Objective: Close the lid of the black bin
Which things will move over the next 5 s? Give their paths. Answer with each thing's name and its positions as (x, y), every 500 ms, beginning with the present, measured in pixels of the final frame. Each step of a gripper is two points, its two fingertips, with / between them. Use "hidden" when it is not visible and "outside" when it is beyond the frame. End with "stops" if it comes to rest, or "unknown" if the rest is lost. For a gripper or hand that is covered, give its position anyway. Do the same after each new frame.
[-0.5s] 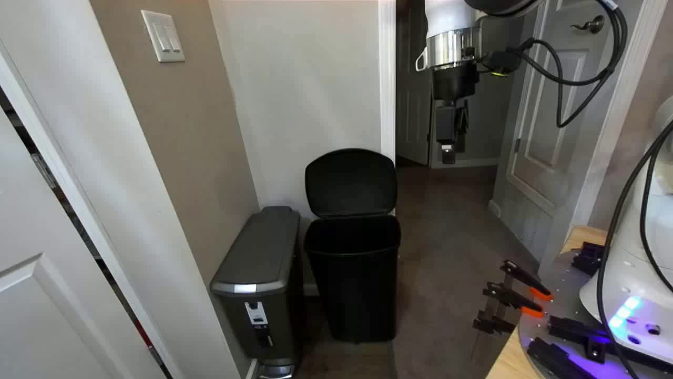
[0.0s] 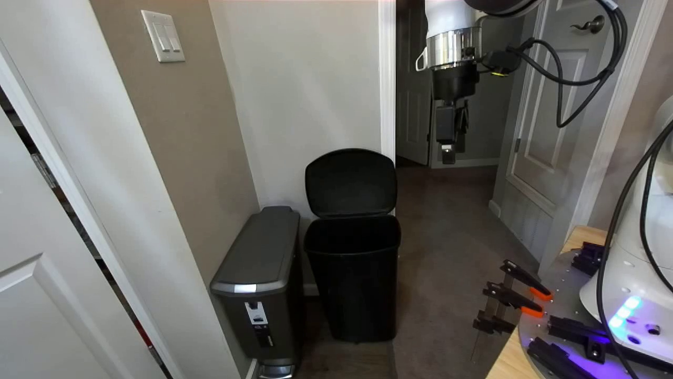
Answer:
gripper: (460, 152)/(450, 163) (460, 152)/(450, 163) (458, 152)/(447, 162) (427, 137)/(416, 151) (398, 124)/(388, 140) (372, 118)/(362, 133) (369, 116)/(358, 131) (368, 116)/(357, 131) (369, 116)/(357, 131) (369, 119)/(355, 133) (360, 124)/(348, 138)

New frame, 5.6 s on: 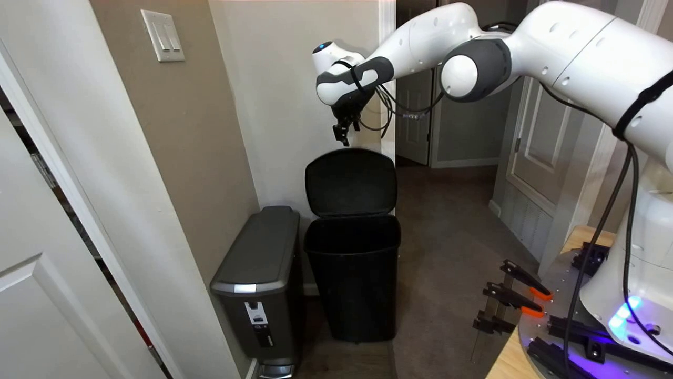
gripper: (358, 131)/(347, 145) (360, 132)/(349, 147) (370, 135)/(359, 149) (372, 139)/(361, 152) (369, 142)/(359, 156) (363, 146)/(354, 160) (362, 142)/(356, 157) (355, 144)/(351, 160) (355, 148)/(351, 163) (363, 151)/(359, 165) (364, 154)/(358, 167)

